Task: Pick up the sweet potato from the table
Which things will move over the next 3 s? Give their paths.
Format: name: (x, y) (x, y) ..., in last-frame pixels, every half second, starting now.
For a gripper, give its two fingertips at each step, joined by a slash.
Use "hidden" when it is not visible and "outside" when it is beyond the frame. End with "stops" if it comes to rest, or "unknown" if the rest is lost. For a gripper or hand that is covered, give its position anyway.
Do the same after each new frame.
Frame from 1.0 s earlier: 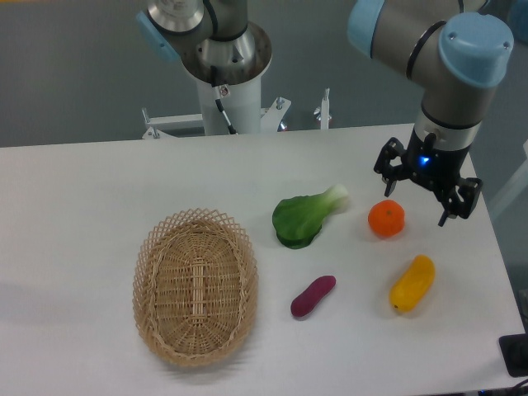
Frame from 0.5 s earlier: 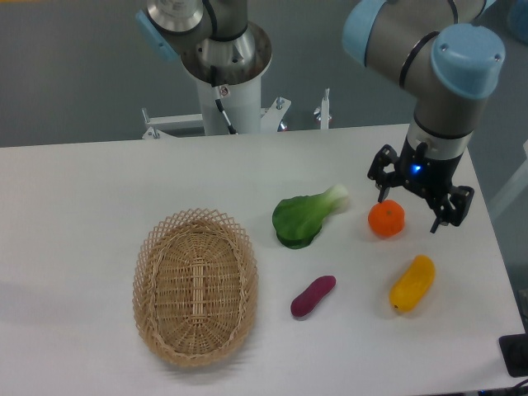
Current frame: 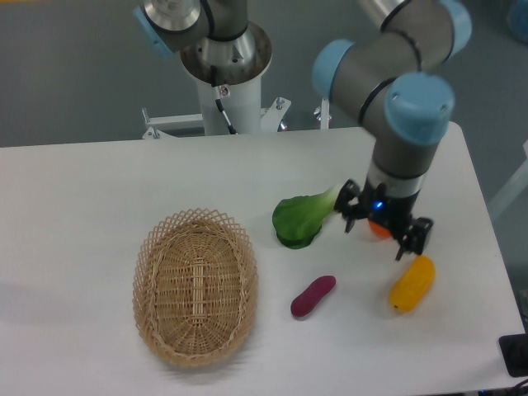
purple sweet potato: (313, 296) (313, 296) (313, 296) (313, 296) (311, 295) (332, 270) (353, 246)
gripper: (399, 252)/(353, 227) (353, 285)/(313, 260) (332, 299)/(295, 274) (327, 303)/(291, 278) (317, 300)/(305, 291) (337, 293)/(322, 284) (369, 238)/(353, 227)

